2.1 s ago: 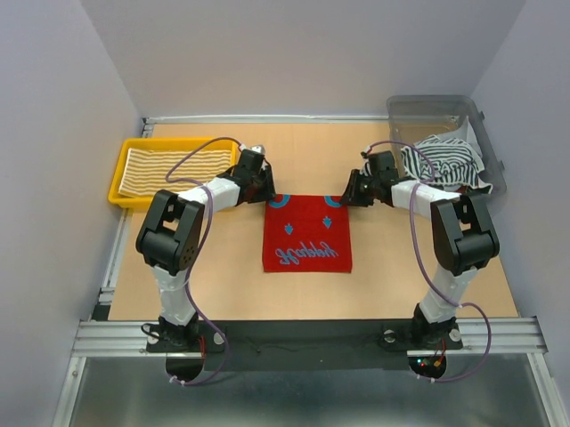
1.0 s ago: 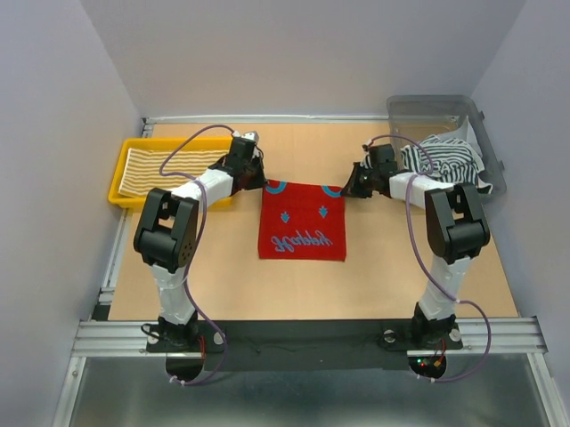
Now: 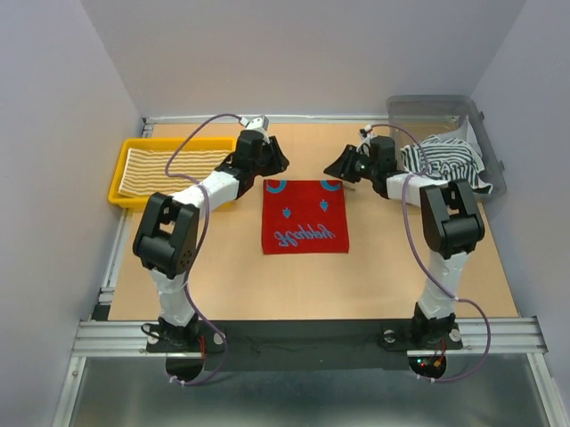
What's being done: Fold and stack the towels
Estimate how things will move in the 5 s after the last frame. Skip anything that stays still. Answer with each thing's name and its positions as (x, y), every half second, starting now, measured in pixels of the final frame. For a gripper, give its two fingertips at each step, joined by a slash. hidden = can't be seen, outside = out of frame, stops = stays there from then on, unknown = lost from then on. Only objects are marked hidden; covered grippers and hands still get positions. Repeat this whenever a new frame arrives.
red and blue patterned towel: (305, 217) (305, 217) (305, 217) (305, 217) (305, 222) (307, 235) (309, 248) stops
robot's left gripper: (279, 164)/(288, 162) (272, 182)/(279, 180) (261, 171)/(281, 165) (211, 172)/(240, 165) (197, 197)/(227, 193) (202, 194)/(232, 194) (208, 197)/(238, 199) (216, 201)/(244, 205) (236, 185)/(262, 193) (259, 187)/(278, 199) (273, 196)/(284, 207)
robot's right gripper: (324, 171)/(329, 173) (327, 179)/(332, 181) (338, 175)/(344, 176) (302, 220)/(314, 215) (304, 248)/(317, 243) (318, 242)/(332, 235) (351, 211)/(361, 207) (347, 219)/(356, 215) (348, 220)/(353, 217) stops

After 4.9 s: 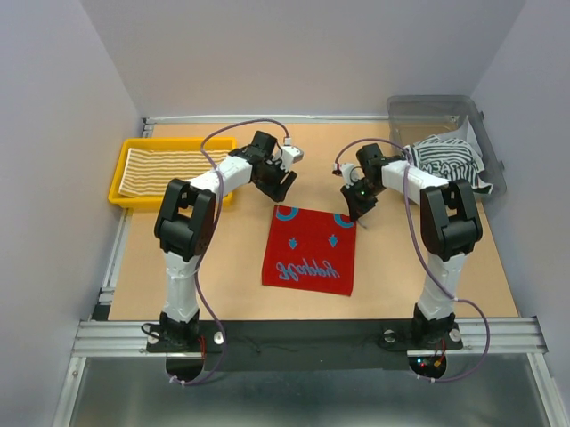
red and blue patterned towel: (309, 252) (309, 252) (309, 251) (315, 238) (310, 221) (308, 225) (308, 233) (308, 236) stops
robot's left gripper: (272, 190)/(285, 201) (276, 201)/(284, 209) (280, 205)/(282, 208) (279, 203)/(279, 203) (274, 178)/(274, 178) (268, 192)/(268, 192) (269, 215)/(269, 215) (267, 228)/(267, 228) (268, 235)/(268, 235) (268, 239)/(268, 239) (260, 236)/(274, 238)
robot's right gripper: (351, 220)/(351, 220) (352, 220)/(352, 220) (352, 220)/(352, 220) (351, 205)/(351, 205) (350, 187)/(350, 187) (350, 195)/(350, 195) (350, 216)/(350, 216) (347, 234)/(347, 234) (349, 242)/(349, 242) (349, 247)/(349, 247) (346, 245)/(353, 243)

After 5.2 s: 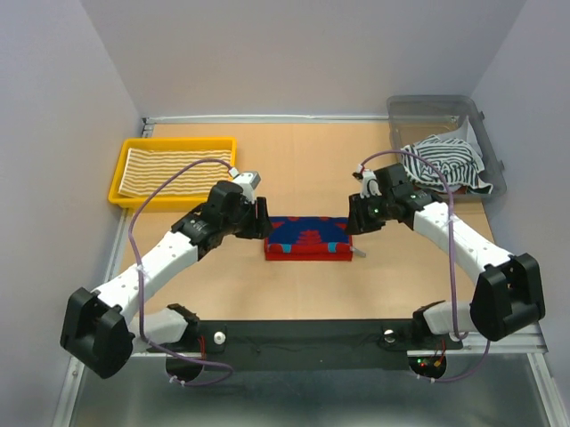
robot's left gripper: (259, 227)/(274, 229) (281, 232)/(293, 233) (277, 262)/(281, 262) (267, 252)/(282, 250) (264, 248)/(276, 246) (270, 246)/(275, 246) (273, 242)/(273, 242) (270, 246)/(270, 246) (272, 257)/(272, 257) (263, 235)/(280, 232) (274, 230)/(280, 229)
robot's right gripper: (343, 233)/(349, 232) (332, 235)/(338, 234) (340, 263)/(345, 263) (344, 253)/(350, 254) (351, 250)/(357, 251) (348, 250)/(352, 250) (348, 246)/(348, 246) (349, 245)/(349, 245) (355, 257)/(355, 257) (336, 223)/(344, 224) (332, 232)/(337, 233)

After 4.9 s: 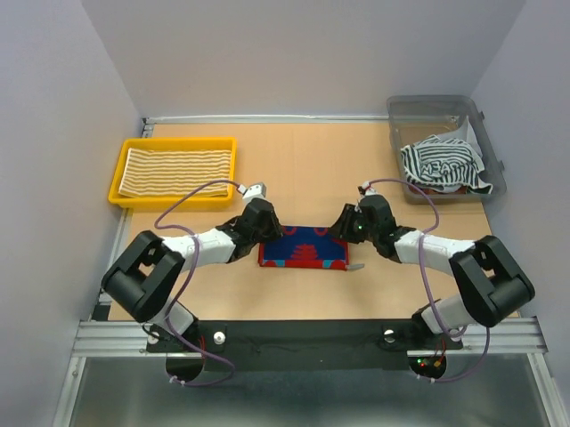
robot's left gripper: (275, 229)/(282, 228) (272, 228)/(287, 223) (211, 187)/(235, 179) (190, 204)/(216, 198) (185, 203)/(211, 197) (181, 204)/(206, 196) (190, 205)/(215, 199) (227, 235)/(247, 225) (249, 246)/(266, 234) (258, 249)/(272, 235) (260, 250)/(271, 234)
robot's right gripper: (329, 229)/(335, 230) (338, 215)/(345, 216) (289, 230)/(296, 227) (268, 258)/(272, 255) (259, 253)/(272, 244) (257, 255)/(268, 249) (266, 253)/(266, 253) (275, 255)/(275, 255) (274, 253)/(274, 253) stops

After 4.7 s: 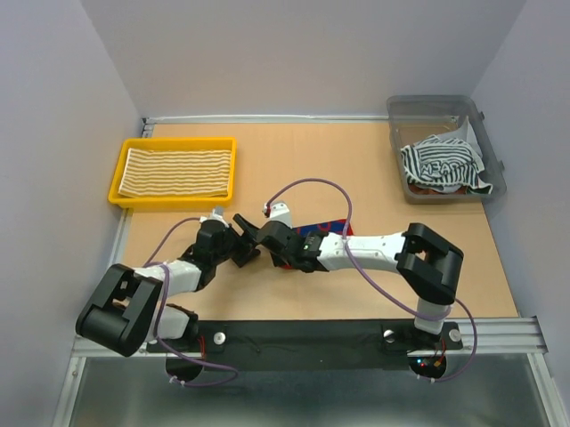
red and blue patterned towel: (313, 244) (311, 244) (309, 244) (300, 227) (263, 184) (220, 158) (208, 164) (192, 172) (188, 173) stops
robot's left gripper: (259, 250)/(271, 235) (264, 250)/(274, 235) (273, 246)/(275, 243) (273, 223)/(273, 223) (236, 168)/(236, 168) (192, 146)/(192, 146) (175, 158)/(176, 158) (162, 156)/(162, 156) (147, 161)/(162, 163) (137, 149)/(160, 144) (175, 183)/(201, 176)
robot's right gripper: (277, 250)/(277, 250) (274, 247)/(274, 247) (271, 250)/(271, 250) (274, 250)/(298, 242) (297, 247)/(324, 237) (299, 255)/(325, 241) (294, 256)/(319, 241) (292, 256)/(317, 241) (293, 257)/(318, 242) (325, 187)/(355, 185) (417, 143)/(440, 153)

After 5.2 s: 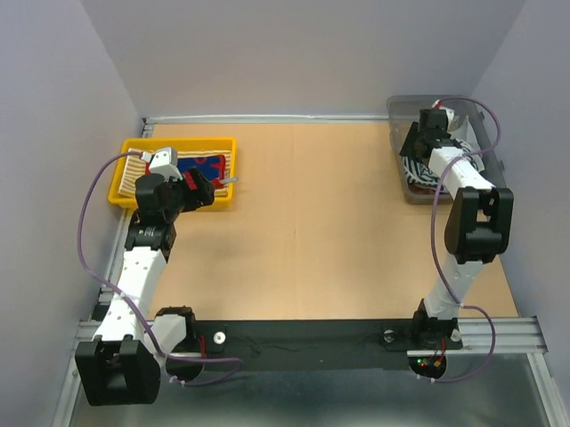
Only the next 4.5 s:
green and white striped towel: (444, 165) (440, 162) (425, 76) (361, 171) (310, 247) (309, 248) (309, 248) (309, 248) (309, 247) (308, 241)
robot's left gripper: (187, 190)/(213, 185) (187, 187)/(212, 183) (185, 188)/(210, 182) (186, 187)/(211, 182) (213, 187)/(237, 185) (254, 236)/(277, 236) (249, 255)/(271, 253) (253, 256)/(275, 254) (263, 254)/(284, 254) (280, 243)/(281, 243)
robot's right gripper: (411, 153)/(428, 159) (421, 151)/(421, 151) (433, 17)/(433, 17) (315, 164)/(315, 164) (308, 238)/(325, 226) (356, 194)/(374, 195) (333, 202)/(349, 198) (327, 202)/(338, 194) (329, 206)/(336, 200) (338, 206)/(338, 206)

